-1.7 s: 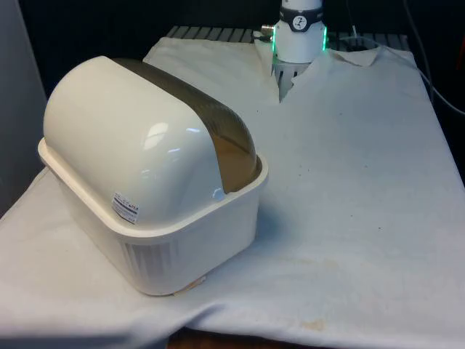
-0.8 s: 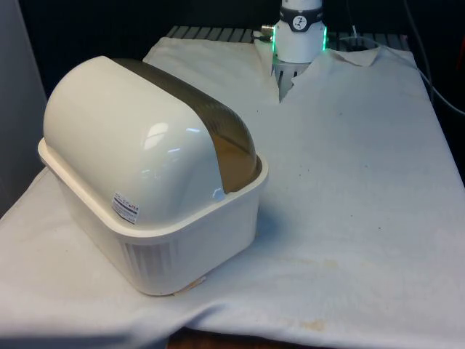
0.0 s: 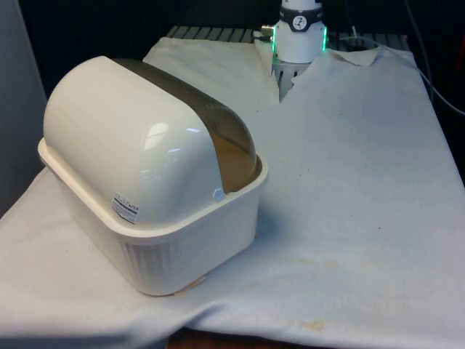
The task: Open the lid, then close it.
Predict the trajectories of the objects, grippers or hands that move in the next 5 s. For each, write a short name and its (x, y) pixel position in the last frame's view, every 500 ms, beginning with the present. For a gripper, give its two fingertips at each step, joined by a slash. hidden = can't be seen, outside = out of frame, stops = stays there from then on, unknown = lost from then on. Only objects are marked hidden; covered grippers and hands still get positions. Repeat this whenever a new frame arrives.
black robot gripper: outside (319, 9)/(323, 9) (316, 27)/(320, 27) (312, 50)/(318, 50) (310, 69)/(315, 69) (306, 80)/(312, 80) (302, 86)/(308, 86) (298, 93)/(304, 93) (294, 106)/(300, 106) (290, 116)/(296, 117) (284, 117)/(290, 118)

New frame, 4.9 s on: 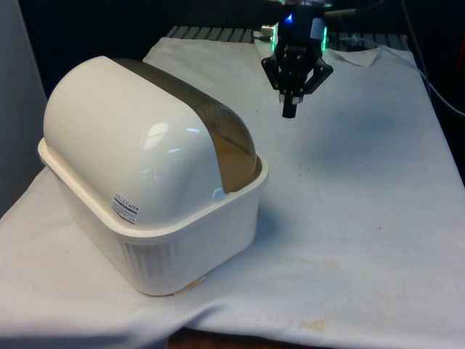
translucent brown lid: (195, 118) (195, 118) (195, 118) (195, 118) (195, 118) (194, 118) (194, 117) (193, 117) (189, 116) (184, 115) (183, 113)
black robot gripper: (286, 116)/(291, 117) (279, 118)/(285, 119) (273, 120)/(279, 121) (260, 122)/(266, 123) (246, 123)/(251, 124) (233, 123)/(239, 125) (225, 123)/(230, 124) (216, 122)/(221, 124) (209, 118)/(214, 120) (203, 112)/(209, 114) (195, 100)/(201, 102)

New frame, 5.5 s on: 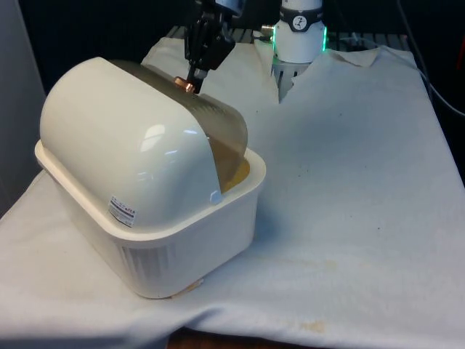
translucent brown lid: (187, 111) (183, 108) (180, 106) (177, 105) (174, 104) (170, 104) (167, 103) stops
black robot gripper: (189, 90)/(195, 92) (182, 80)/(187, 83) (174, 73)/(180, 76) (168, 75)/(175, 78) (165, 69)/(171, 71) (162, 58)/(168, 61) (156, 48)/(162, 52) (154, 34)/(161, 38) (164, 28)/(171, 31) (173, 24)/(180, 27) (174, 24)/(181, 26)

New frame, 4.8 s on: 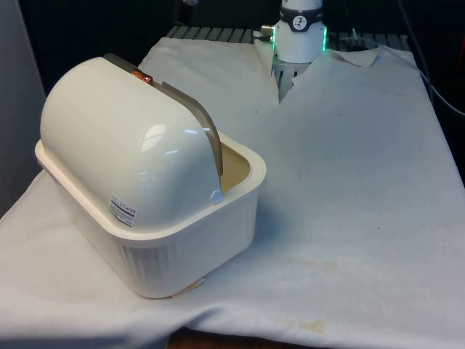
translucent brown lid: (165, 103) (165, 103) (165, 103) (165, 103) (165, 103) (165, 103) (165, 103) (165, 103) (169, 103) (178, 106) (187, 110)
black robot gripper: (178, 23)/(185, 25) (167, 25)/(175, 28) (166, 46)/(175, 48) (151, 53)/(160, 56) (136, 61)/(145, 63) (121, 68)/(130, 71) (119, 74)/(128, 76) (121, 77)/(129, 79) (133, 78)/(141, 80) (155, 83)/(163, 84) (177, 86)/(185, 87)

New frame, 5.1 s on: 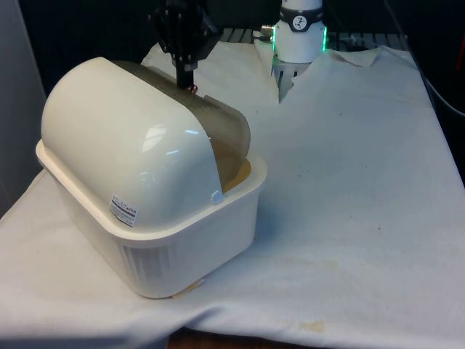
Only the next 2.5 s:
translucent brown lid: (189, 111) (191, 114) (194, 117) stops
black robot gripper: (182, 87)/(189, 88) (209, 86)/(216, 87) (237, 85)/(243, 86) (261, 80)/(267, 81) (266, 77)/(272, 77) (267, 77)/(274, 77)

